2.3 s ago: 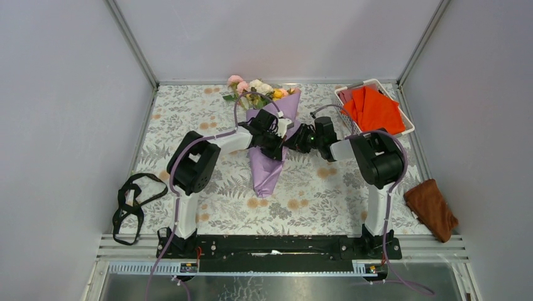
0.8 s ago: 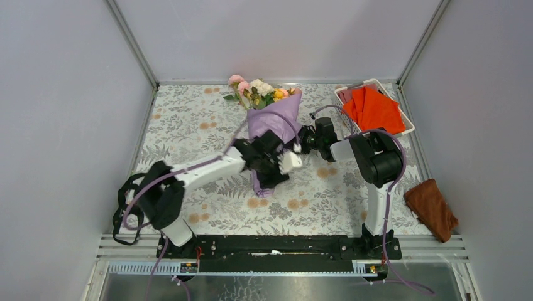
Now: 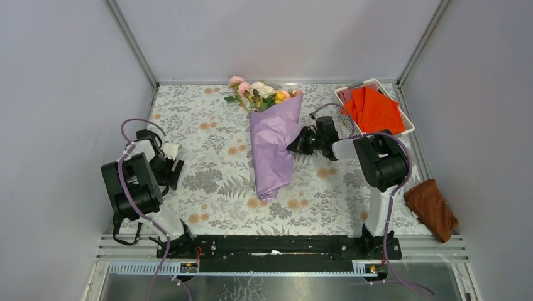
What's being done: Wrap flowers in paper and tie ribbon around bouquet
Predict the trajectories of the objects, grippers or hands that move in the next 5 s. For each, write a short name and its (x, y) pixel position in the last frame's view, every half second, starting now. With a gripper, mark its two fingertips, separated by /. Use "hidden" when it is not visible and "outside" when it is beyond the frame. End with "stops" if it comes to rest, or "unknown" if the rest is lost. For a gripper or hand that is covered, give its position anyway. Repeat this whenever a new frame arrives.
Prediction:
purple wrapping paper: (274, 142) (274, 143) (274, 143) (274, 138) (282, 117) (281, 113) (282, 123) (275, 128) (274, 129) (272, 130) (258, 142)
bunch of artificial flowers: (261, 96) (261, 96) (261, 96) (256, 93) (256, 85) (256, 85) (256, 86) (255, 88) (254, 88) (254, 89) (252, 94)
black ribbon: (134, 206) (134, 206) (134, 206) (192, 169) (240, 181) (229, 195) (257, 188) (248, 188) (248, 188) (250, 188) (262, 185)
robot's left gripper: (158, 184)/(175, 188) (158, 190)/(175, 195) (168, 192)/(168, 192) (231, 151)/(231, 151) (266, 193)/(266, 193) (292, 199)/(292, 199) (269, 162)/(268, 187) (127, 172)/(148, 179) (121, 184)/(129, 194) (132, 186)/(132, 186) (200, 153)/(200, 153)
robot's right gripper: (288, 148)/(288, 148) (289, 148)/(289, 148) (289, 148)/(289, 148) (288, 139)/(288, 139) (292, 114)/(292, 114) (292, 109)/(292, 109) (293, 121)/(293, 121) (284, 128)/(284, 128) (284, 129)/(284, 129) (281, 130)/(281, 130) (265, 144)/(265, 144)

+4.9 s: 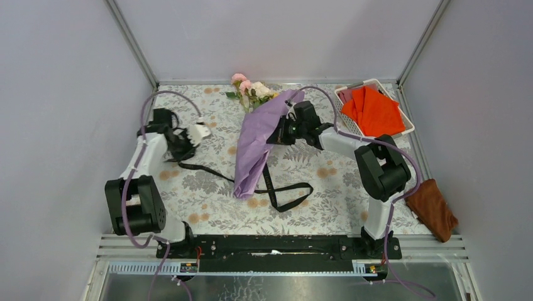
purple wrapping paper: (258, 140) (257, 155) stops
black ribbon: (261, 185) (266, 184) (269, 184) (270, 184) (271, 179) (274, 170) (276, 162) (274, 158) (268, 157) (262, 156) (262, 152)
robot's left gripper: (188, 156)/(188, 156) (241, 138)/(241, 138) (263, 169)/(263, 169) (265, 176)/(265, 176) (265, 176)/(265, 176) (263, 174)/(263, 174) (262, 171)/(262, 171) (262, 169)/(262, 169) (260, 169)/(260, 169) (265, 144)/(265, 144) (265, 122)/(265, 122)
robot's right gripper: (267, 142)/(267, 142) (267, 154)/(267, 154) (267, 156)/(272, 157) (281, 162)/(289, 163) (274, 199)/(284, 193) (281, 205)/(281, 205) (326, 129)/(326, 129) (285, 108)/(285, 108) (249, 134)/(249, 134) (263, 141)/(268, 141) (267, 147)/(270, 148)

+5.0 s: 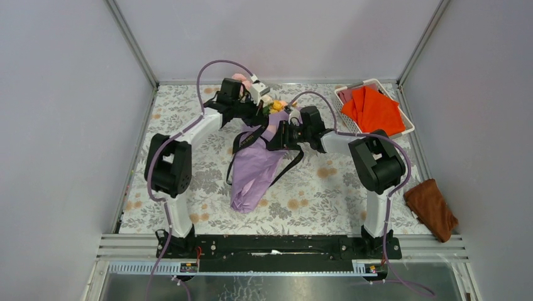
robot's left gripper: (265, 121)/(265, 121) (276, 109)/(276, 109) (282, 105)/(282, 105) (267, 100)/(279, 115) (247, 107)/(251, 125) (259, 130)/(259, 139) (258, 138)/(258, 138) (257, 164)/(257, 164) (260, 148)/(260, 148) (261, 144)/(261, 144) (257, 143)/(257, 143)
robot's right gripper: (267, 147)/(270, 147) (267, 144)/(271, 144) (270, 146)/(270, 146) (270, 147)/(270, 147) (268, 143)/(268, 143) (268, 140)/(268, 140) (268, 139)/(268, 139) (270, 137)/(271, 137) (275, 139)/(277, 139) (266, 150)/(267, 149) (264, 146)/(266, 144)

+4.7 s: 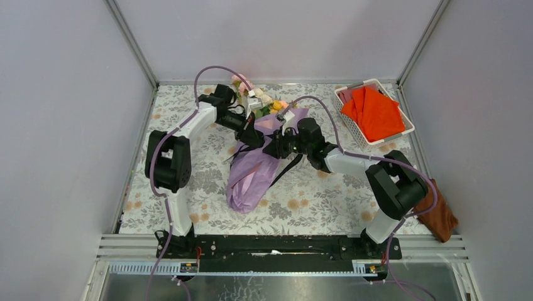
robot's left gripper: (259, 143)/(259, 143) (256, 144)/(256, 144) (254, 147)/(254, 147) (254, 147)/(254, 147) (255, 146)/(255, 146) (256, 146)/(256, 146) (255, 149)/(255, 149) (256, 159)/(256, 159) (253, 152)/(253, 152) stops
robot's right gripper: (263, 150)/(265, 148) (263, 144)/(265, 140) (259, 146)/(261, 139) (257, 142)/(258, 135) (256, 147)/(257, 139) (258, 147)/(258, 147) (261, 148)/(262, 147) (263, 153)/(264, 145) (258, 152)/(260, 141) stops

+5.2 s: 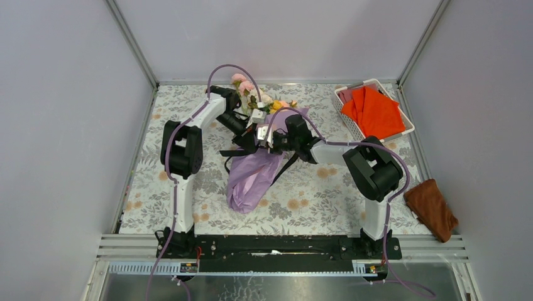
purple wrapping paper: (260, 158) (260, 157) (261, 156) (261, 156) (261, 156) (264, 155) (282, 147) (280, 133) (277, 133) stops
black ribbon: (261, 155) (260, 154) (260, 153) (260, 153) (263, 151) (261, 150) (278, 153) (277, 153) (275, 155) (270, 155) (264, 154)
robot's left gripper: (253, 151)/(253, 151) (248, 141)/(248, 150) (223, 151)/(223, 161) (230, 148)/(229, 160) (230, 151)/(230, 151) (206, 139)/(206, 139) (186, 149)/(186, 149) (152, 153)/(152, 153) (145, 154)/(145, 154) (141, 154)/(141, 154) (175, 135)/(175, 135)
robot's right gripper: (259, 146)/(259, 146) (263, 151)/(263, 151) (265, 151)/(265, 151) (265, 151)/(265, 151) (265, 149)/(265, 149) (288, 151)/(288, 151) (328, 137)/(328, 137) (356, 154)/(356, 154) (356, 159)/(356, 159) (353, 157)/(353, 157) (312, 136)/(312, 136)

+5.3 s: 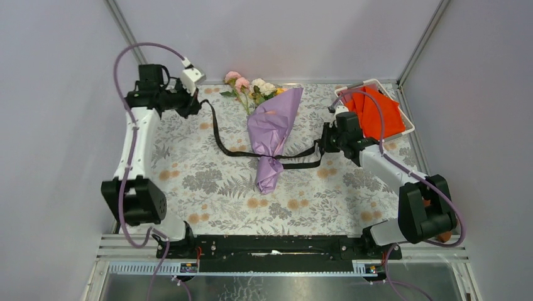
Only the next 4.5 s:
robot's left gripper: (201, 106)/(201, 106) (214, 103)/(214, 103) (210, 99)/(210, 99) (210, 98)/(210, 98) (209, 100)/(209, 100) (193, 170)/(203, 183) (231, 147)/(239, 160) (253, 152)/(261, 162) (257, 147)/(261, 152) (266, 152)/(266, 152)
robot's right gripper: (319, 144)/(321, 144) (274, 163)/(285, 147) (239, 155)/(246, 136) (236, 148)/(241, 139) (238, 140)/(238, 140) (254, 133)/(254, 133) (259, 140)/(259, 140) (261, 146)/(261, 146) (260, 145)/(260, 145) (262, 146)/(265, 144)

